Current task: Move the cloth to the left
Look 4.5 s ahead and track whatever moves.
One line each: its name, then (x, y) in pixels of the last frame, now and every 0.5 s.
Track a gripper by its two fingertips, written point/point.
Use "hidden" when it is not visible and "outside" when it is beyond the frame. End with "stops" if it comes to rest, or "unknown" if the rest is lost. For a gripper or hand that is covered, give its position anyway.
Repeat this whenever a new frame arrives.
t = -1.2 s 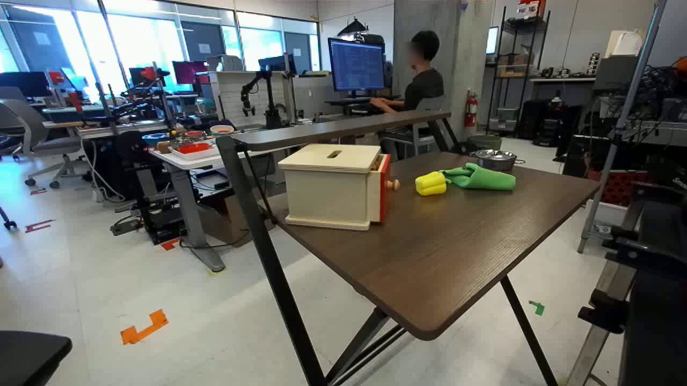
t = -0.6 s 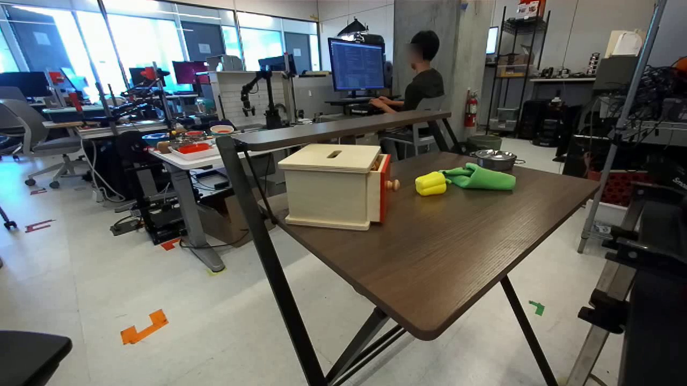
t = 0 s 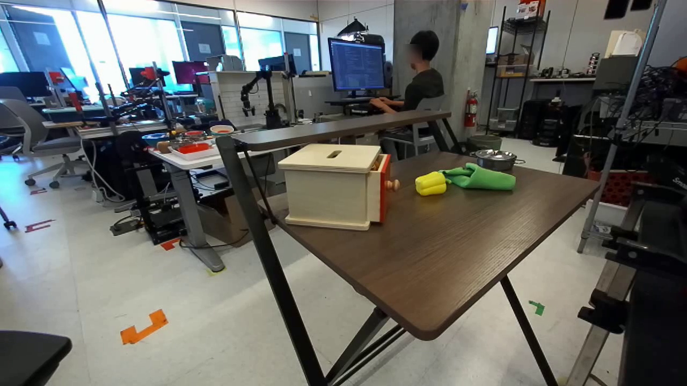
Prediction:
green cloth: (481, 178) (481, 178) (481, 178) (481, 178) (481, 178) (482, 179) (488, 181) (510, 189) (512, 194) (494, 202)
gripper: (639, 9)/(616, 17) (569, 85)/(543, 93) (525, 125)/(497, 130) (500, 148)/(472, 155) (489, 168)/(462, 175) (485, 178)/(459, 187) (490, 180)/(465, 189) (516, 188)/(495, 199) (517, 192)/(496, 205) (496, 202)/(478, 217)

